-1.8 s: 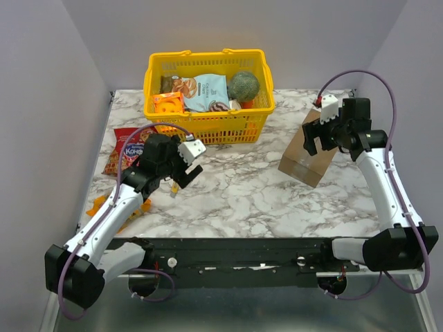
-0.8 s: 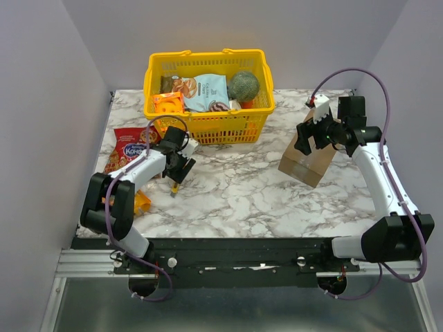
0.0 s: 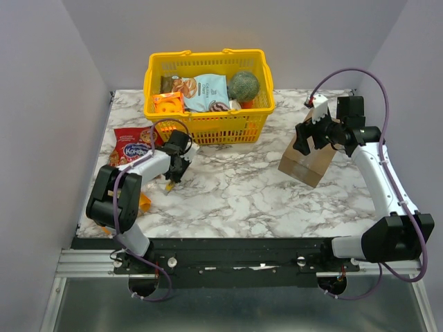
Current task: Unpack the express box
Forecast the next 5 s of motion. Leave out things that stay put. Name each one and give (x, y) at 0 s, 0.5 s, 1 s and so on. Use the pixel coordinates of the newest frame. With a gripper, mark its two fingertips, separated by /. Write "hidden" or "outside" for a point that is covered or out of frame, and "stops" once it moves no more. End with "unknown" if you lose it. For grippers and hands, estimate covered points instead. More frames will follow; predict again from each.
yellow utility knife: (174, 179) (187, 175) (207, 163) (221, 152) (232, 142) (244, 131) (248, 133) (245, 131) (245, 127) (243, 125) (237, 129)
robot's left gripper: (174, 179)/(176, 181) (183, 180)/(185, 183) (208, 155)/(210, 158) (212, 149)/(213, 152) (215, 147)/(217, 149) (210, 121)/(224, 144) (223, 126)/(229, 144) (229, 133)/(233, 149) (233, 139)/(233, 140) (231, 139)/(231, 139) (222, 141)/(222, 141)
robot's right gripper: (294, 146)/(311, 134) (268, 140)/(280, 123) (231, 137)/(241, 128) (225, 143)/(232, 136) (227, 140)/(228, 140) (246, 130)/(246, 130) (263, 130)/(263, 130) (256, 129)/(256, 129) (254, 131)/(254, 131) (286, 96)/(298, 87) (330, 92)/(334, 91)

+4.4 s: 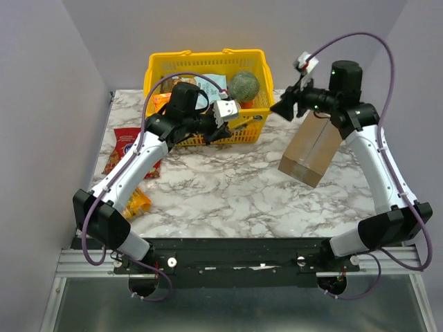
brown cardboard box: (314, 148) (314, 148) (313, 150) (306, 165) (297, 182) (292, 184) (277, 188) (267, 192) stops
yellow utility knife: (244, 124) (238, 128) (234, 133) (231, 139) (230, 143) (230, 143) (230, 144) (232, 147) (239, 147) (244, 142) (249, 137)
robot's left gripper: (232, 135)/(232, 135) (225, 141)/(225, 141) (218, 147)/(218, 147) (218, 150)/(218, 150) (216, 154)/(216, 154) (216, 153)/(216, 153) (217, 153)/(217, 153) (214, 157)/(214, 157) (223, 155)/(223, 155) (235, 147)/(235, 147) (237, 147)/(237, 147)
robot's right gripper: (271, 107)/(281, 97) (324, 91)/(330, 89) (330, 103)/(331, 102) (313, 127)/(314, 126) (291, 129)/(292, 129) (322, 166)/(322, 166) (281, 159)/(281, 159) (266, 144)/(267, 141) (256, 148)/(258, 131) (252, 138)/(252, 136) (254, 136)/(254, 135)

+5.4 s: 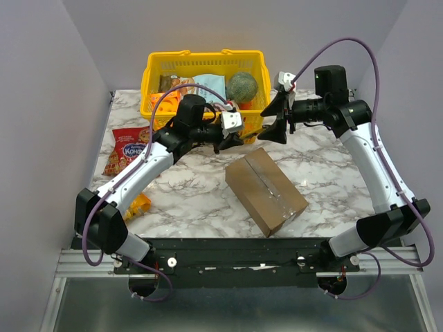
yellow utility knife: (253, 133) (258, 130) (261, 128) (262, 128) (263, 127) (269, 129) (289, 136) (295, 138) (292, 140) (276, 151) (273, 148)
robot's left gripper: (244, 142)/(244, 142) (254, 137)/(254, 137) (258, 136)/(258, 136) (260, 134)/(260, 134) (261, 134)/(261, 134) (257, 130)/(259, 136) (224, 156)/(228, 166) (219, 157)/(224, 165) (227, 157)/(231, 161) (227, 159)/(234, 165) (234, 162)/(236, 164)
robot's right gripper: (257, 137)/(260, 116) (259, 140)/(260, 123) (259, 137)/(260, 124) (258, 136)/(260, 125) (258, 133)/(259, 124) (261, 128)/(261, 126) (284, 137)/(286, 135) (291, 136)/(293, 135) (287, 139)/(289, 138) (271, 150)/(273, 148) (269, 148)/(271, 147)

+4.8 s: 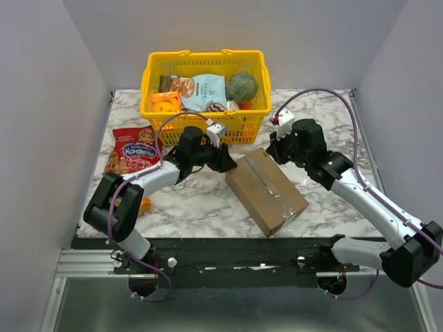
yellow utility knife: (273, 149) (272, 147) (280, 146) (269, 149) (263, 148) (257, 148) (254, 152) (253, 152) (249, 155) stops
robot's left gripper: (231, 160)/(237, 164) (226, 159)/(226, 159) (219, 162)/(219, 162) (222, 180)/(222, 180) (218, 187)/(218, 188) (223, 175)/(227, 177) (226, 168)/(230, 171) (229, 166)/(234, 168) stops
robot's right gripper: (269, 148)/(271, 147) (267, 145)/(269, 144) (282, 142)/(284, 141) (270, 156)/(271, 154) (257, 147)/(258, 145) (251, 154)/(253, 152) (251, 149)/(253, 147) (247, 148)/(249, 147) (243, 151)/(245, 149) stops

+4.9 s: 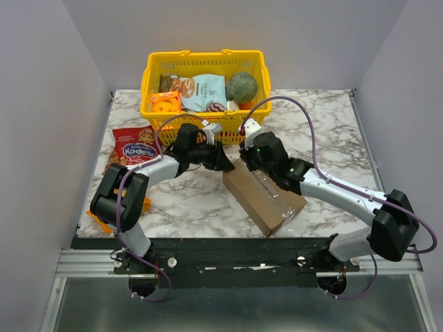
yellow utility knife: (248, 157) (248, 157) (248, 156) (248, 157) (249, 157) (252, 160) (256, 164) (261, 169) (268, 177) (274, 183) (277, 185)
robot's right gripper: (243, 154)/(245, 153) (243, 153)/(245, 152) (243, 151)/(245, 149) (243, 151)/(245, 150) (244, 153)/(246, 152) (249, 157)/(251, 155) (253, 162)/(255, 161) (259, 168)/(261, 167) (267, 178)/(269, 177) (274, 185)/(276, 184) (277, 188)/(279, 187)

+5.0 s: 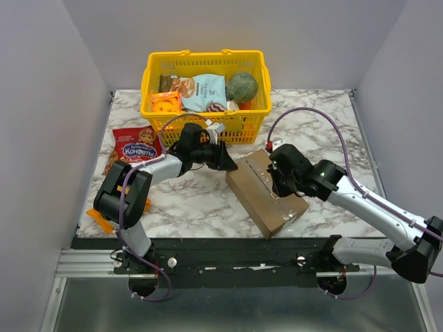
brown cardboard box: (267, 192) (260, 189) (251, 186) stops
yellow utility knife: (278, 185) (271, 180) (261, 174) (260, 175) (264, 177) (270, 182) (275, 185) (280, 188) (281, 192) (290, 182) (291, 178)
robot's left gripper: (232, 165)/(236, 166) (232, 165)/(236, 167) (211, 165)/(215, 166) (235, 173)/(235, 173) (236, 177)/(236, 177) (237, 177)/(237, 177) (237, 177)/(237, 177) (238, 176)/(238, 176) (237, 176)/(237, 176) (234, 153)/(237, 156) (198, 159)/(204, 162)
robot's right gripper: (277, 188)/(279, 187) (275, 188)/(278, 187) (257, 176)/(259, 175) (257, 177)/(259, 176) (261, 180)/(263, 178) (269, 184)/(270, 183) (272, 186)/(274, 185) (277, 190)/(278, 188) (281, 194)/(283, 192) (303, 178)/(306, 177) (296, 179)/(298, 178)

